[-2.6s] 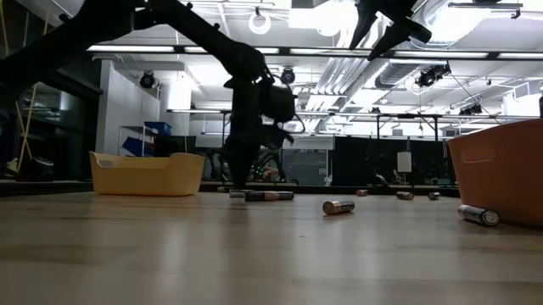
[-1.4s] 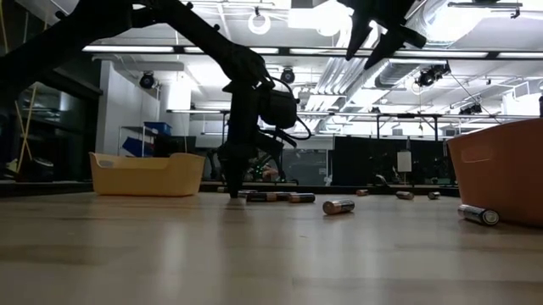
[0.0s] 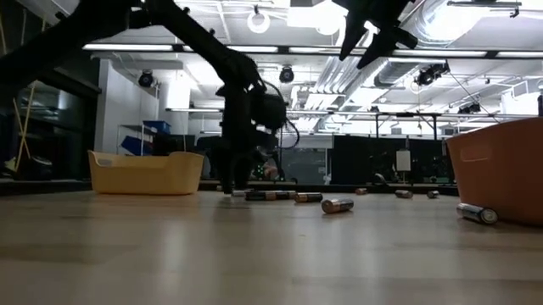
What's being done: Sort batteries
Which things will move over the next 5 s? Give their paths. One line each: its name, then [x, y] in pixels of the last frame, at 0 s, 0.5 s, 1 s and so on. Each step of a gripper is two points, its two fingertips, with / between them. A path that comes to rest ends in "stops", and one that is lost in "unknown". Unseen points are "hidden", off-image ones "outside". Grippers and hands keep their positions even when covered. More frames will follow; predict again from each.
silver battery: [244, 193] [245, 194] [242, 193] [249, 184] [275, 132] [312, 78] hidden hidden hidden hidden hidden
robot's left gripper: [238, 193]/[226, 192] [244, 185]/[233, 185] [239, 195]/[226, 196] [240, 195]/[235, 197] [241, 168]/[241, 168] [345, 57]/[345, 55] [487, 19]/[490, 16] [432, 37]/[449, 17] [280, 68]/[285, 50] [208, 40]/[213, 30] [190, 36]/[195, 26]
robot's right gripper: [342, 62]/[358, 70] [341, 62]/[357, 70] [341, 61]/[357, 69] [340, 61]/[356, 69] [336, 45]/[350, 54] [348, 6]/[361, 21] outside/[365, 14] outside/[363, 13] [366, 63]/[383, 71] [376, 161]/[392, 160] [390, 191]/[409, 190]

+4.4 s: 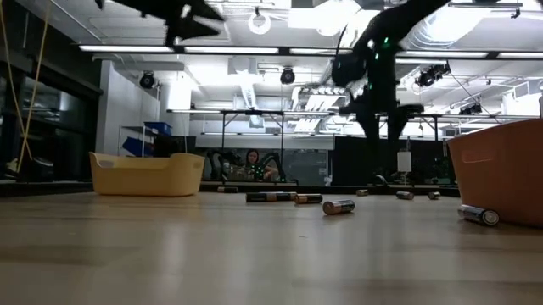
black and copper battery: [405, 196] [405, 196] [403, 196] [391, 186] [230, 104] hidden hidden hidden hidden hidden hidden
black and copper battery: [227, 190] [227, 190] [227, 190] [227, 190] [227, 190] [227, 190] [227, 190] [227, 190] [227, 190] [228, 190] [233, 179]
robot's left gripper: [221, 34]/[227, 23] [189, 33]/[193, 23] [194, 28]/[199, 18] outside outside outside [184, 36]/[192, 28] [231, 142]/[239, 139] [230, 172]/[237, 172] [225, 186]/[229, 188] [224, 193]/[225, 193]
robot's right gripper: [375, 153]/[391, 152] [393, 187]/[412, 186] [396, 201]/[415, 200] [387, 191]/[389, 191] [225, 104]/[226, 106] [178, 119]/[186, 129] [259, 102]/[272, 108] [319, 39]/[331, 46] [315, 31]/[327, 37] stops

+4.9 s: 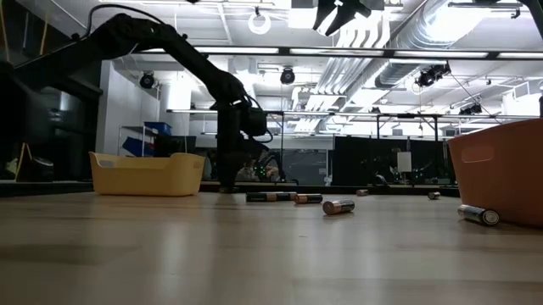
black and copper battery: [261, 197] [261, 197] [261, 197] [261, 197] [261, 197] [262, 197] [254, 158] [207, 115] hidden hidden hidden
black and copper battery: [281, 196] [281, 196] [281, 196] [281, 196] [281, 196] [285, 197] [293, 198] [304, 198] stops
black and copper battery: hidden hidden hidden hidden hidden hidden hidden [257, 196] [261, 196] [264, 196] [230, 195]
black and copper battery: [228, 190] [238, 134] [201, 80] hidden hidden hidden hidden hidden hidden hidden hidden
robot's left gripper: [223, 194]/[225, 195] [248, 131]/[249, 130] [175, 98]/[177, 97] [186, 93]/[197, 86] [246, 150]/[253, 145] [256, 189]/[262, 191] [229, 192]/[230, 192] [192, 118]/[193, 117] [213, 124]/[211, 123] [279, 172]/[264, 179] [253, 202]/[247, 202]
robot's right gripper: [315, 30]/[326, 36] [319, 35]/[330, 39] [320, 37]/[329, 42] [328, 19]/[337, 26] outside/[355, 9] stops

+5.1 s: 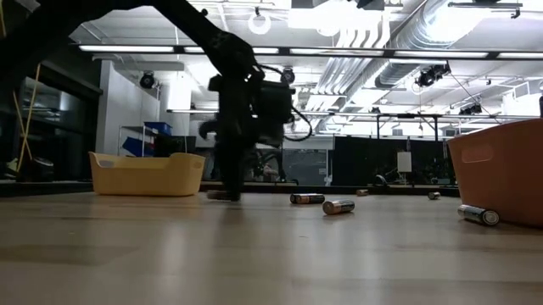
black and copper battery: [221, 195] [258, 192] [299, 205] [333, 203] [361, 203] [389, 203] [413, 203] [435, 202] [452, 202] [466, 202] hidden
black and copper battery: [339, 207] [339, 207] [339, 207] [344, 208] [354, 208] [364, 208] [353, 207] [339, 207] [316, 196] [236, 141] [176, 146]
robot's left gripper: [237, 197]/[235, 197] [243, 106]/[244, 106] [204, 114]/[204, 113] [262, 111]/[257, 103] [345, 124]/[343, 117] [355, 197]/[363, 191] [342, 189]/[364, 188] [333, 216]/[356, 217] [319, 204]/[320, 205] [251, 129]/[251, 129] [166, 148]/[167, 148]
robot's right gripper: [348, 2]/[357, 9] [348, 3]/[357, 9] [348, 8]/[358, 16] [369, 45]/[382, 53] [406, 68]/[425, 82] [373, 35]/[390, 56] [373, 36]/[390, 56] [374, 39]/[390, 57] stops

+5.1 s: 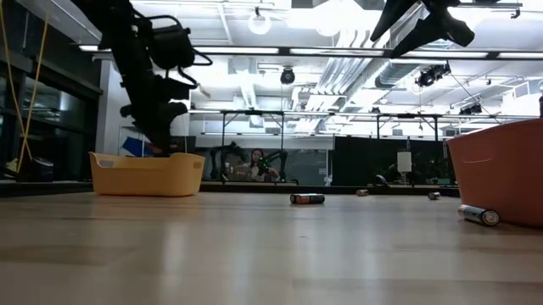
black and copper battery: [305, 198] [305, 198] [305, 198] [305, 198] [305, 198] [305, 198] [305, 198] [305, 198] [302, 198] [285, 172] [258, 130]
black and copper battery: [310, 199] [310, 199] [310, 199] [310, 199] [310, 199] [310, 199] [312, 199] [314, 199] [322, 200] [331, 200] [338, 201]
robot's left gripper: [164, 150]/[166, 151] [185, 135]/[198, 133] [230, 104]/[242, 96] [284, 133]/[302, 120] [310, 123]/[327, 111] [298, 180]/[319, 176] [295, 181]/[313, 177] [294, 189]/[307, 186] [291, 199]/[303, 198] [287, 198]/[288, 198] [253, 131]/[255, 131]
robot's right gripper: [372, 42]/[389, 57] [371, 40]/[388, 57] [370, 40]/[387, 56] [366, 39]/[383, 56] [363, 36]/[379, 53] [362, 36]/[379, 54] [362, 38]/[379, 55] [362, 40]/[379, 57] [360, 45]/[378, 61] stops

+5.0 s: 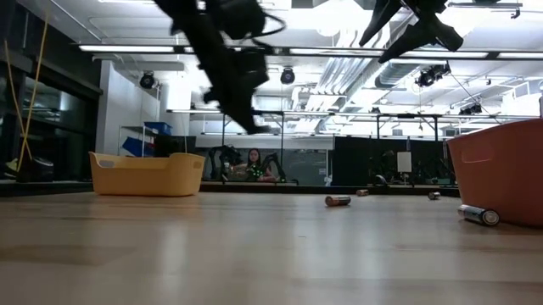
black and copper battery: [258, 130] [177, 129] hidden hidden hidden hidden hidden hidden hidden hidden hidden
black and copper battery: [338, 201] [338, 201] [334, 201] [331, 200] [331, 200] [332, 200] [264, 139] [193, 116] hidden hidden hidden
robot's left gripper: [253, 131]/[255, 131] [159, 138]/[160, 138] [163, 132]/[178, 129] [211, 78]/[221, 60] [197, 28]/[202, 3] outside outside outside outside outside outside
robot's right gripper: [361, 46]/[378, 62] [362, 48]/[379, 63] [355, 51]/[372, 69] [352, 158]/[348, 157] [339, 191]/[330, 185] [338, 211]/[332, 208] [243, 137]/[244, 137] [181, 106]/[183, 107] [191, 122]/[202, 131] [298, 137]/[308, 141] [352, 176]/[369, 178]

